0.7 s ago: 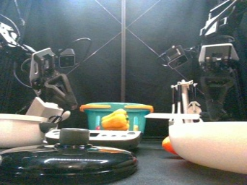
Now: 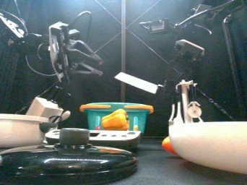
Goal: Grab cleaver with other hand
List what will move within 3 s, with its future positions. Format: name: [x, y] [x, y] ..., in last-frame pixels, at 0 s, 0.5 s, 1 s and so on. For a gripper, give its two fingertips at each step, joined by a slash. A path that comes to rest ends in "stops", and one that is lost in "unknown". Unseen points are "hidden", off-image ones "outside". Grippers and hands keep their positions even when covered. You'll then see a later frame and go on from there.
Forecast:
white cleaver with black handle: [144, 85] [139, 88] [138, 88] [138, 88] [138, 89] [137, 90] [136, 91]
left gripper: [103, 62]/[102, 74] [118, 69]/[112, 84] [124, 74]/[119, 87] [123, 75]/[119, 85] [123, 75]/[120, 83] [121, 82]/[119, 85] [120, 83]/[118, 85]
right gripper: [165, 93]/[168, 91] [160, 97]/[163, 95] [159, 97]/[163, 94] [159, 97]/[163, 95] [159, 97]/[163, 95] [158, 98]/[162, 96] [152, 90]/[166, 102]

